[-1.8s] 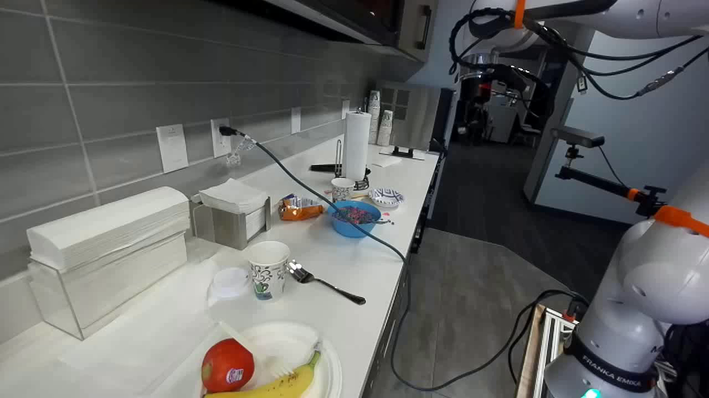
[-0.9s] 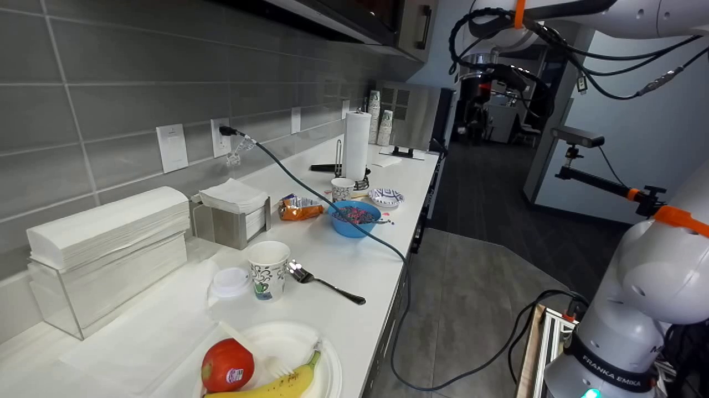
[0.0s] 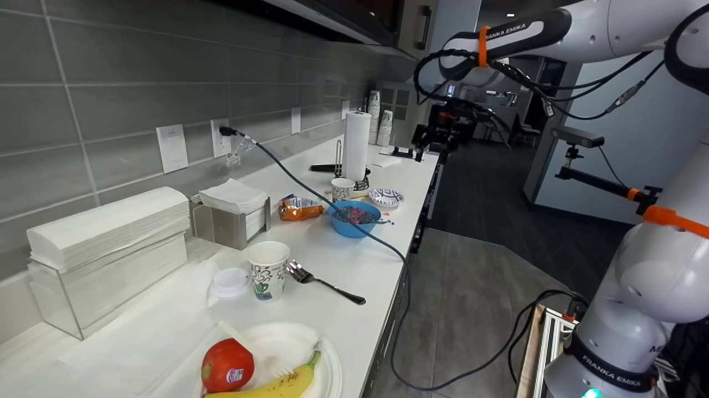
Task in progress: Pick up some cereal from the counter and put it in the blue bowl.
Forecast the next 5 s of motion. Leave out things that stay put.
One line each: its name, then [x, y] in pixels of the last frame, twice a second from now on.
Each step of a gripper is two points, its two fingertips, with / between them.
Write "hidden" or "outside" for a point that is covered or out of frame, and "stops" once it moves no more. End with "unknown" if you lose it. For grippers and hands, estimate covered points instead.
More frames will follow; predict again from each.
gripper: [440, 164]/[418, 161] [425, 175]/[401, 169] [420, 189]/[396, 181] [419, 202]/[394, 195] [412, 206]/[389, 200] [410, 209]/[387, 203] [410, 210]/[387, 204] [407, 214]/[384, 208] [398, 217]/[385, 214] [396, 219]/[385, 217] [392, 219]/[384, 218]

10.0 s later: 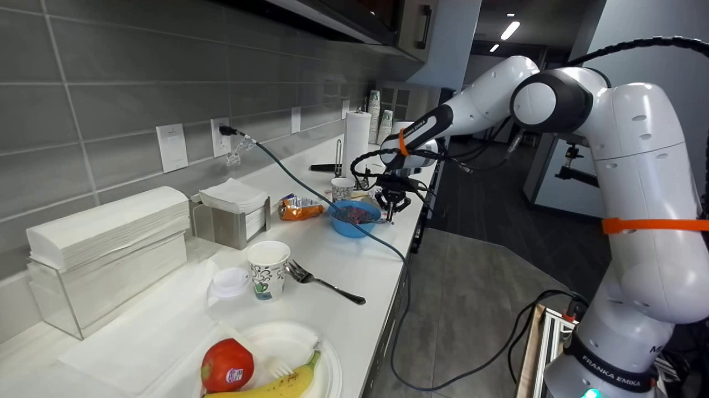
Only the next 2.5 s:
small cereal piece: [389, 219] [388, 212] [387, 205] [380, 198] [364, 201] [359, 212]
gripper: [390, 220]/[388, 219] [392, 220]/[391, 220] [393, 208]/[392, 208] [380, 196]/[380, 196] [362, 196]/[360, 196] [374, 201]/[359, 198]

